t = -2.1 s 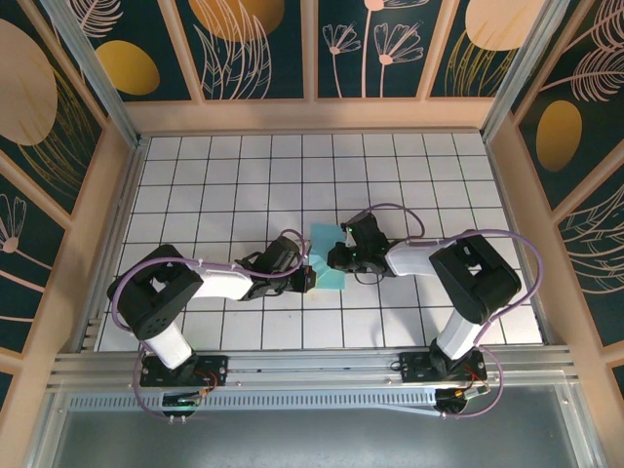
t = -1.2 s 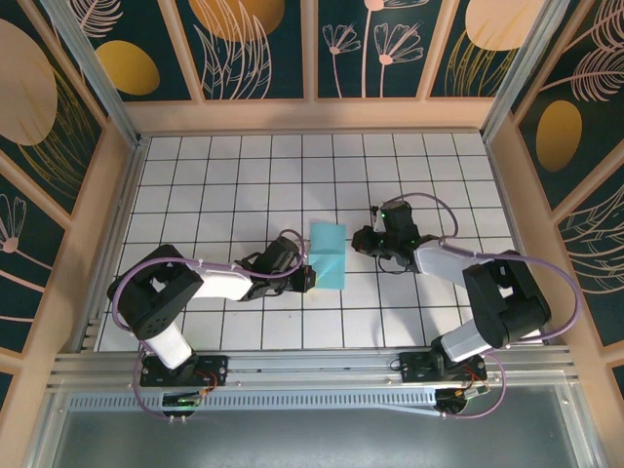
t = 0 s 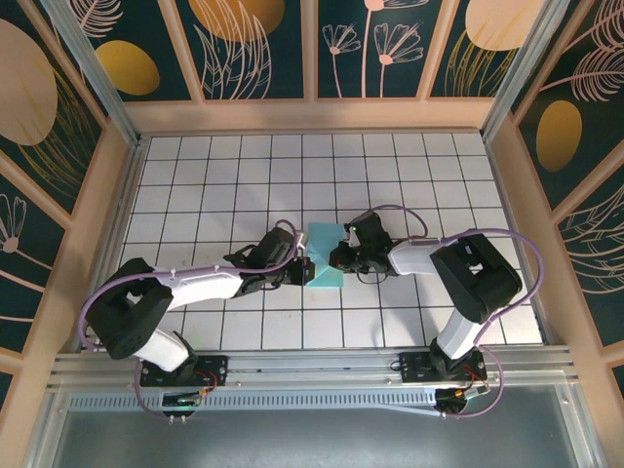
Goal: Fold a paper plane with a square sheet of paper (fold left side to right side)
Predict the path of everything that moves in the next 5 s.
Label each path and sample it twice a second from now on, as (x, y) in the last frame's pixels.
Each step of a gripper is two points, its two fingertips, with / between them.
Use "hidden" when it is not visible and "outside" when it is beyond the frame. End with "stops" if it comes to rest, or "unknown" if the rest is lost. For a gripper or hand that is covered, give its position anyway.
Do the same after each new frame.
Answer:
robot's left gripper: (313, 271)/(313, 271) (316, 277)/(316, 277) (316, 275)/(316, 275) (316, 275)/(316, 275) (314, 277)/(314, 277) (308, 282)/(308, 282) (301, 276)/(301, 276) (317, 267)/(317, 267) (321, 270)/(321, 270) (311, 282)/(311, 282) (293, 267)/(298, 267)

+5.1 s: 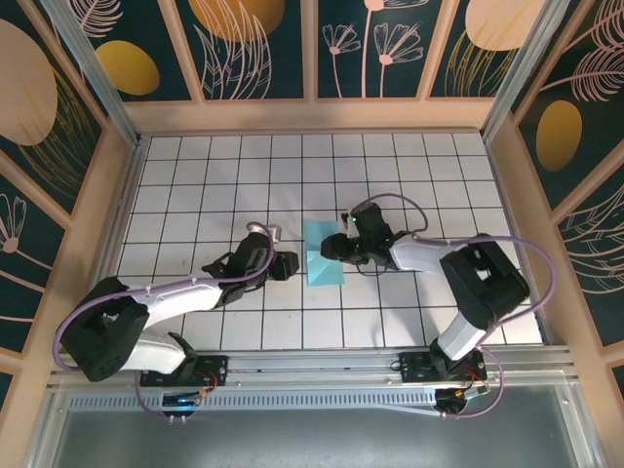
light blue paper sheet: (324, 253) (324, 253) (324, 253) (321, 251) (315, 249) (312, 248) (311, 248) (312, 244) (319, 221) (326, 198) (333, 179)
robot's left gripper: (285, 259)/(295, 259) (295, 249)/(309, 247) (305, 251)/(315, 250) (309, 248)/(309, 248) (299, 243)/(299, 243) (297, 245)/(297, 245) (295, 244)/(295, 244) (294, 251)/(294, 251) (293, 251)/(295, 251) (272, 228)/(288, 224) (271, 209)/(288, 210)
robot's right gripper: (323, 251)/(335, 254) (341, 241)/(361, 248) (343, 244)/(361, 251) (341, 245)/(356, 251) (329, 241)/(343, 246) (316, 234)/(329, 241) (309, 236)/(321, 242) (307, 239)/(316, 244) (307, 241)/(313, 243) (312, 224)/(312, 224) (346, 180)/(346, 180)

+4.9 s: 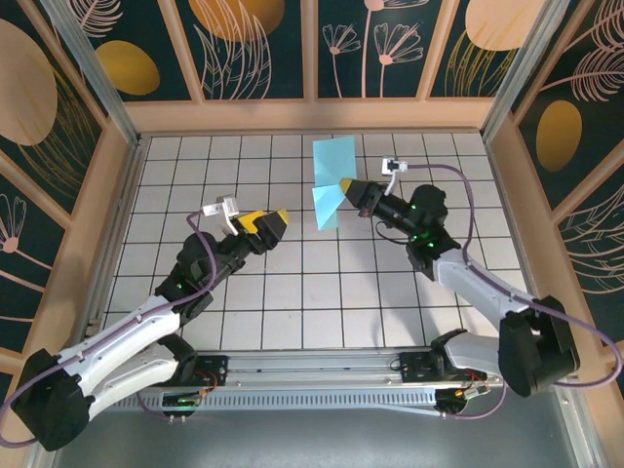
light blue paper sheet: (332, 179) (337, 179) (334, 182) (333, 187) (325, 192) (311, 202) (301, 215) (304, 230) (307, 245) (310, 254) (312, 254)
robot's left gripper: (263, 212)/(284, 211) (302, 210)/(309, 215) (322, 207)/(326, 213) (325, 206)/(325, 207) (318, 210)/(318, 210) (297, 220)/(297, 220) (295, 229)/(295, 229) (296, 248)/(296, 248) (305, 256)/(305, 256) (318, 263)/(327, 263) (321, 247)/(342, 243)
robot's right gripper: (342, 182)/(342, 182) (348, 182)/(348, 182) (345, 183)/(345, 183) (344, 185)/(344, 185) (355, 185)/(363, 185) (389, 197)/(418, 207) (413, 204)/(450, 217) (415, 204)/(452, 217) (411, 208)/(447, 220) (407, 210)/(442, 221) (395, 218)/(426, 229)

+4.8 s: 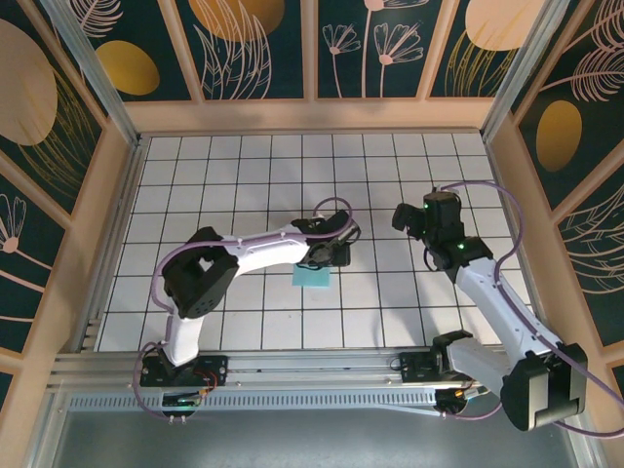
robot's left gripper: (322, 257)/(341, 256) (307, 232)/(328, 226) (261, 232)/(279, 219) (258, 243)/(274, 230) (262, 248)/(276, 236) (271, 255)/(280, 249) (287, 258)/(296, 252) (288, 261)/(296, 256) (291, 259)/(300, 254) (293, 258)/(300, 254) (296, 255)/(296, 255)
robot's right gripper: (403, 213)/(437, 224) (380, 225)/(399, 232) (337, 252)/(338, 253) (327, 254)/(327, 254) (327, 257)/(327, 257) (323, 253)/(323, 253) stops

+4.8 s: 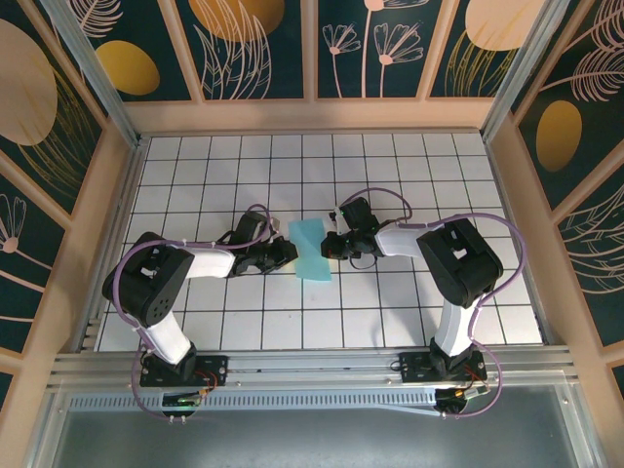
light blue paper sheet: (310, 250) (310, 250) (310, 250) (310, 251) (310, 251) (309, 251) (310, 250) (307, 254) (306, 258) stops
robot's left gripper: (295, 257)/(297, 255) (296, 254)/(296, 254) (295, 256)/(295, 256) (295, 256)/(295, 256) (296, 256)/(296, 256) (295, 256)/(295, 256) (289, 257)/(296, 253) (283, 240)/(288, 237) (293, 248)/(293, 248) stops
robot's right gripper: (323, 253)/(323, 253) (323, 241)/(338, 241) (324, 259)/(344, 249) (308, 294)/(323, 275) (300, 282)/(314, 264) (300, 274)/(309, 263) (307, 272)/(307, 272) (301, 275)/(301, 275) (294, 285)/(294, 285) (295, 283)/(295, 283) (302, 277)/(303, 277)

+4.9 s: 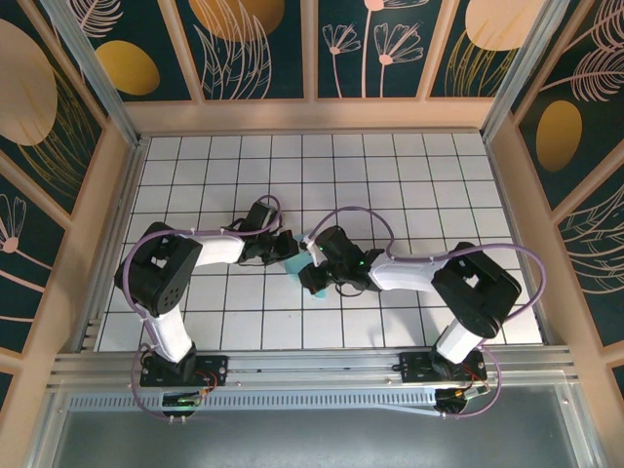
robot's left gripper: (296, 252)/(296, 252) (296, 252)/(296, 252) (296, 252)/(296, 252) (296, 252)/(296, 252) (296, 251)/(296, 251) (296, 251)/(296, 251) (293, 248)/(296, 247) (282, 239)/(282, 239) (296, 261)/(296, 261) (299, 265)/(299, 265) (297, 268)/(297, 268)
robot's right gripper: (301, 278)/(301, 278) (307, 273)/(307, 273) stops

